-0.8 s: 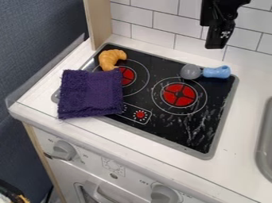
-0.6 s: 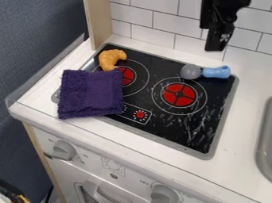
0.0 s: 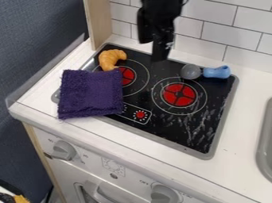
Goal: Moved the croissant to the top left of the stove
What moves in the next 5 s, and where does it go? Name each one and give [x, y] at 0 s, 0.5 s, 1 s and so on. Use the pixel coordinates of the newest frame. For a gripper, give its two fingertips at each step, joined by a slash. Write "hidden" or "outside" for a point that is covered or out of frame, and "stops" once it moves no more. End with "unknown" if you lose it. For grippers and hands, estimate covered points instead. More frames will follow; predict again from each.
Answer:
toy croissant: [110, 58] [110, 58] [110, 59] [111, 60] [113, 60] [115, 59] [125, 46] [173, 67] [204, 88] [207, 96] [206, 94]
black robot gripper: [144, 42]/[159, 60] [108, 46]/[127, 62] [100, 53]/[122, 65] [98, 61]/[122, 67] [99, 63]/[119, 68] [102, 60]/[119, 65] [113, 41]/[129, 51] [160, 58]/[177, 73] [192, 78]/[208, 97] [197, 87]/[210, 107] [196, 86]/[212, 106]

